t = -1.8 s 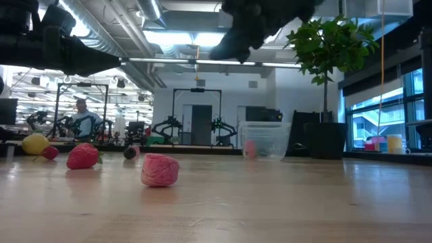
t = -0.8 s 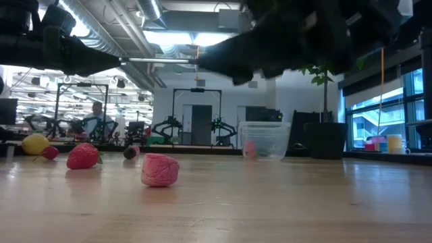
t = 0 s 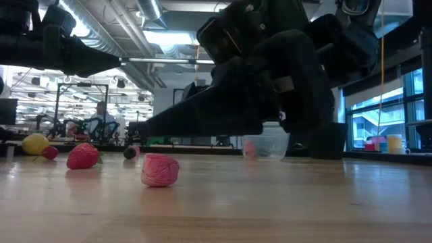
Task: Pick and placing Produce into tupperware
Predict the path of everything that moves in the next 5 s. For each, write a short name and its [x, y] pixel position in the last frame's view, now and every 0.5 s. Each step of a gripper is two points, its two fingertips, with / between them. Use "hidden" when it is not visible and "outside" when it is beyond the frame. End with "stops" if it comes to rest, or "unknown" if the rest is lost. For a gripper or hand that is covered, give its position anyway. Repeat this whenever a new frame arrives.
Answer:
pink wrinkled fruit: [160, 170] [160, 170] [159, 169] [190, 71] [254, 74] [265, 123] [263, 126] [265, 130] [275, 150] [277, 154] [277, 154]
robot's right gripper: [153, 127]/[142, 130] [157, 162]/[145, 160] [155, 166]/[150, 166] [186, 67]/[183, 71] [247, 73]/[249, 75] [257, 120]/[259, 121] [257, 122]/[259, 124] [256, 122]/[259, 124] [254, 100]/[258, 104] [270, 74]/[271, 79] [289, 83]/[288, 88]

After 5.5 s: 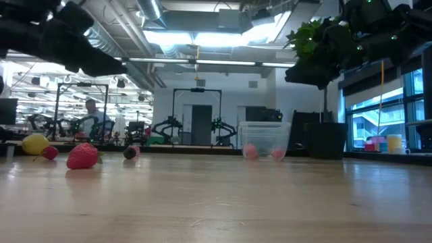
dark blackberry: [130, 153] [130, 153] [130, 153] [130, 153] [130, 153] [130, 153] [130, 153] [150, 137] [193, 83] [207, 66] [209, 64]
robot's left gripper: [128, 73]/[122, 68] [136, 115]/[129, 115] [140, 135]/[138, 137] [131, 156]/[129, 159] [131, 156]/[129, 159] [133, 155]/[132, 157] [133, 155]/[132, 157] [155, 137]/[154, 138] [199, 80]/[198, 82] [212, 65]/[212, 68] [218, 63]/[217, 66]
robot's right gripper: [285, 74]/[284, 79] [285, 74]/[284, 79] [285, 74]/[284, 80] [286, 78]/[285, 83] [286, 79]/[285, 84] [286, 80]/[285, 85] [287, 81]/[286, 86] [284, 75]/[285, 84] [280, 64]/[281, 76] [253, 49]/[253, 62] [220, 46]/[222, 59]

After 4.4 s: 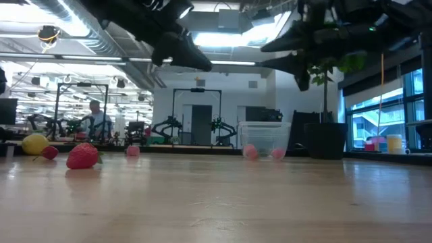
dark blackberry: [207, 66] [209, 65] [211, 63] [213, 62] [213, 62] [215, 61] [219, 50] [221, 45] [221, 46] [221, 47] [225, 57]
robot's left gripper: [210, 66]/[210, 69] [218, 63]/[217, 66] [217, 61]/[217, 65] [217, 61]/[216, 65] [217, 61]/[216, 65] [218, 60]/[217, 63] [223, 48]/[223, 52] [226, 42]/[225, 46] [225, 43]/[225, 46] [225, 44]/[225, 47] [221, 52]/[221, 58]
robot's right gripper: [261, 51]/[262, 64] [223, 45]/[224, 58] [220, 50]/[221, 63] [221, 56]/[224, 71] [220, 53]/[224, 74] [218, 47]/[223, 71] [217, 40]/[221, 65] [217, 37]/[220, 62] [218, 41]/[219, 53] [218, 43]/[219, 52] [220, 52]/[221, 60]

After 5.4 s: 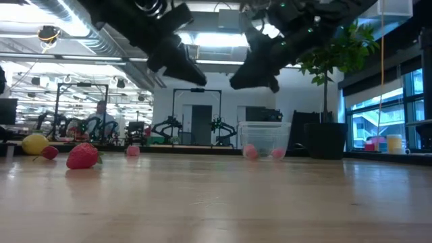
dark blackberry: [235, 83] [261, 99] [262, 119] [264, 136] [264, 143] [264, 149] [264, 153] stops
robot's left gripper: [204, 79]/[204, 85] [187, 98]/[187, 102] [182, 103]/[182, 106] [182, 103]/[182, 106] [182, 103]/[182, 106] [181, 104]/[181, 107] [163, 116]/[161, 119] [140, 102]/[142, 97] [80, 112]/[96, 105] [75, 137]/[94, 138] [74, 146]/[96, 147]
robot's right gripper: [231, 82]/[233, 87] [257, 100]/[260, 102] [255, 135]/[259, 137] [254, 136]/[258, 137] [253, 135]/[259, 138] [250, 124]/[255, 127] [229, 96]/[233, 101] [239, 98]/[242, 103] [244, 107]/[246, 109] stops

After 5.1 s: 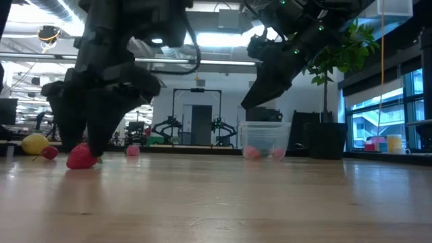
red strawberry: [83, 156] [83, 156] [85, 156] [106, 146] [156, 117] [182, 148] [220, 157] stops
robot's left gripper: [71, 152]/[94, 154] [76, 159]/[96, 163] [77, 159]/[88, 162] [109, 152]/[115, 154] [162, 100]/[165, 99] [183, 65]/[183, 65] [182, 66]/[182, 66] [183, 65]/[183, 65] [181, 42]/[181, 42] [176, 26]/[176, 26] [163, 62]/[163, 62]
robot's right gripper: [243, 106]/[245, 108] [243, 107]/[245, 109] [244, 107]/[246, 110] [247, 110]/[249, 112] [251, 79]/[253, 84] [248, 68]/[250, 75] [250, 71]/[252, 77] [248, 69]/[250, 74] [249, 62]/[249, 69] [245, 52]/[244, 60] [242, 50]/[240, 61]

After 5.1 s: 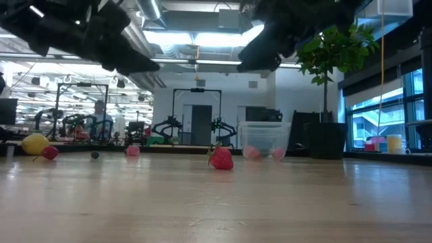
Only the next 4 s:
red strawberry: [221, 158] [221, 158] [221, 158] [221, 158] [219, 157] [219, 123] [230, 62] [249, 71] [259, 105]
robot's left gripper: [160, 68]/[159, 68] [154, 80]/[154, 80] [153, 81]/[153, 81] [153, 82]/[153, 82] [153, 82]/[153, 82] [152, 84]/[152, 84] [150, 89]/[150, 89] stops
robot's right gripper: [240, 57]/[238, 69] [227, 92]/[223, 102] [213, 147]/[211, 147] [214, 166]/[213, 163] [214, 165]/[214, 164] [203, 143]/[203, 144] [230, 51]/[232, 55] [248, 73]/[251, 75] [253, 123]/[256, 123]

